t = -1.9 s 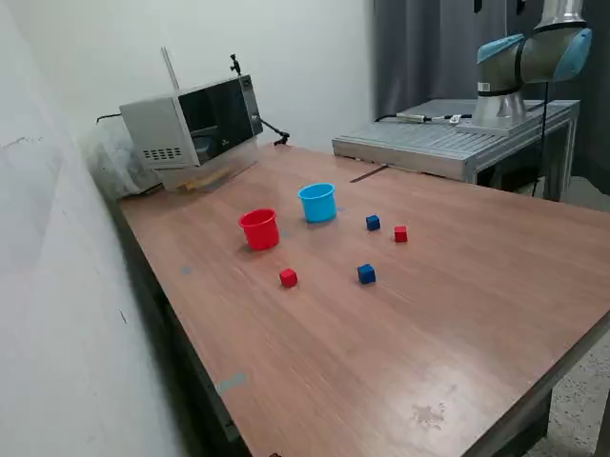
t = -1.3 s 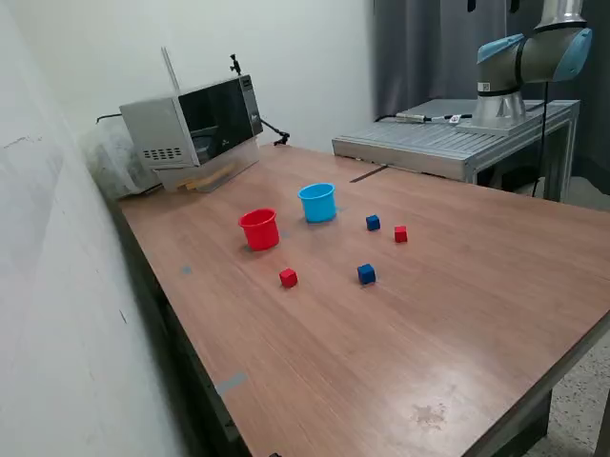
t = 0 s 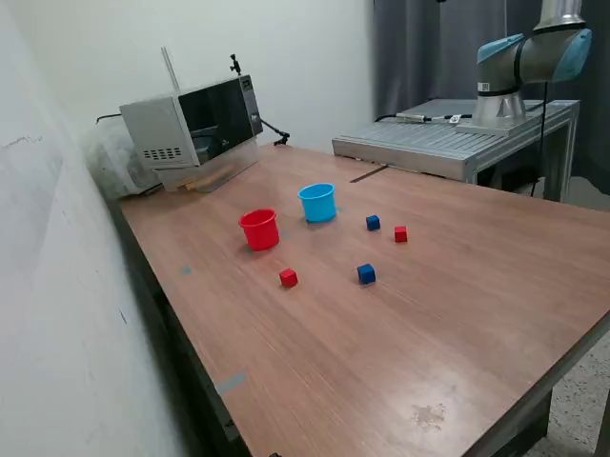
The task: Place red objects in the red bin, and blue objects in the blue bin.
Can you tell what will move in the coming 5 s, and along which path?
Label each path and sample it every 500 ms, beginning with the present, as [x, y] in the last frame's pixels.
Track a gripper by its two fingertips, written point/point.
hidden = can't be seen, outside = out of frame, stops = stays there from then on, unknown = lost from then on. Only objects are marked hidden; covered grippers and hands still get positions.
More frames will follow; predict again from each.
blue cube: [373, 223] [373, 223] [373, 223] [373, 223] [373, 223] [373, 223] [373, 223] [373, 223] [373, 223] [369, 221] [371, 178]
gripper: [441, 3]/[477, 1] [407, 56]/[434, 58] [382, 135]/[399, 145] [374, 168]/[386, 182] [376, 186]/[390, 201] [376, 196]/[391, 212] [370, 202]/[386, 217] [367, 206]/[382, 222] [373, 221]/[373, 221] [370, 218]/[370, 218] [372, 176]/[372, 176]

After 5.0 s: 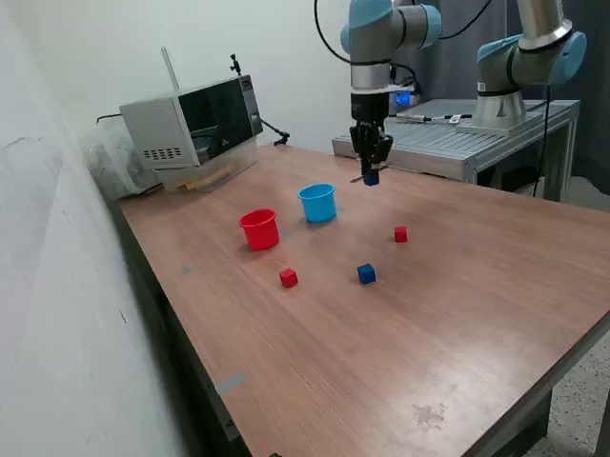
blue cube: [371, 178] [345, 165] [318, 169] hidden hidden hidden hidden hidden hidden hidden hidden
gripper: [372, 176]/[372, 176] [339, 162]/[339, 162] [317, 169]/[317, 169] [316, 170]/[316, 170] [315, 150]/[324, 161] [356, 102]/[378, 107] [397, 81]/[430, 81] [402, 96]/[440, 94] [389, 197]/[423, 210] [365, 244]/[388, 263] [359, 254]/[380, 274]

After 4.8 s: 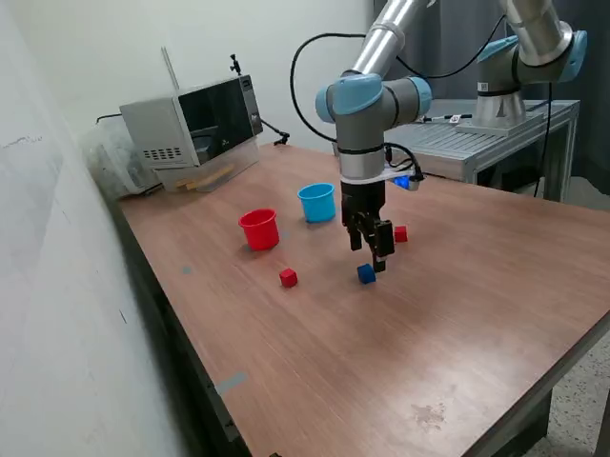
blue cube: [366, 274] [367, 269] [368, 264] [375, 214] [356, 169] [331, 161] [323, 181] hidden hidden hidden hidden
gripper: [360, 251]/[381, 271] [365, 264]/[374, 273] [372, 270]/[372, 270] [376, 216]/[376, 216] [364, 157]/[364, 157] [327, 156]/[327, 156] [324, 161]/[324, 161] [318, 152]/[327, 161] [355, 132]/[376, 138] [395, 118]/[434, 119] [401, 135]/[446, 131]

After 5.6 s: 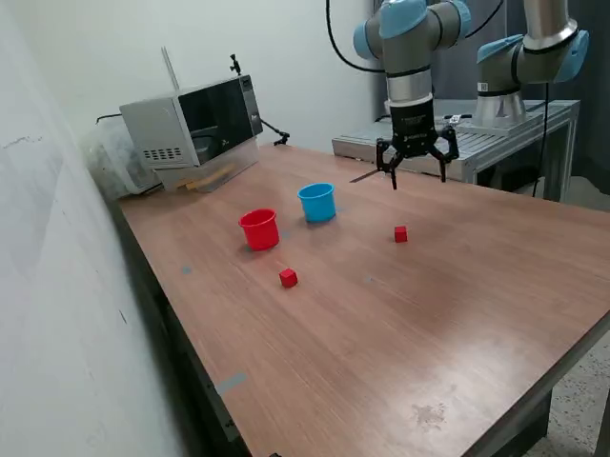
red cube: [400, 234] [400, 234] [400, 234] [400, 234] [400, 234] [399, 233] [395, 208] [374, 156] [300, 140] [267, 171] [249, 191]
gripper: [399, 187]/[443, 181] [394, 213]/[437, 205] [393, 223]/[435, 216] [383, 228]/[424, 221] [383, 233]/[423, 226] [404, 236]/[404, 236] [397, 216]/[397, 216] [385, 153]/[385, 153] [285, 142]/[285, 142] [248, 186]/[248, 186] [244, 191]/[244, 191]

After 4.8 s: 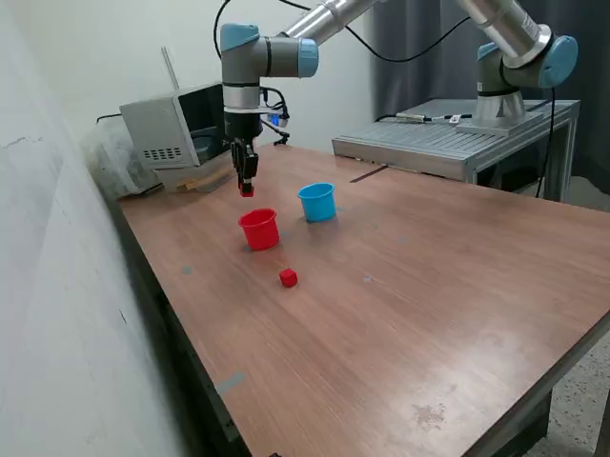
gripper: [245, 191]/[245, 191] [249, 194]/[249, 194] [249, 184]/[259, 196] [273, 151]/[291, 158] [319, 106]/[352, 108] [325, 127]/[364, 129] [293, 204]/[327, 211] [283, 235]/[314, 245] [279, 247]/[309, 259] [279, 260]/[306, 272] [275, 262]/[300, 275]

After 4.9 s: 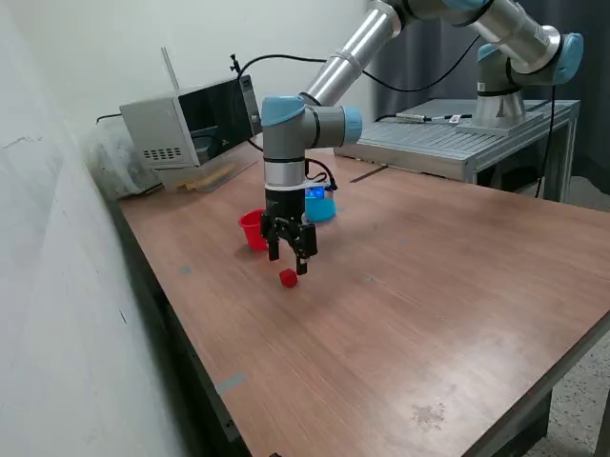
red cube: [288, 278] [288, 278] [288, 278] [288, 275] [274, 207] [256, 191] [252, 188] hidden hidden hidden hidden
gripper: [276, 262]/[302, 275] [275, 264]/[301, 278] [289, 278]/[289, 278] [289, 273]/[289, 273] [274, 205]/[274, 205] [248, 183]/[248, 183] [252, 186]/[252, 186] [252, 183]/[260, 188] [289, 152]/[310, 157] [389, 69]/[421, 65] [457, 29]/[497, 23]

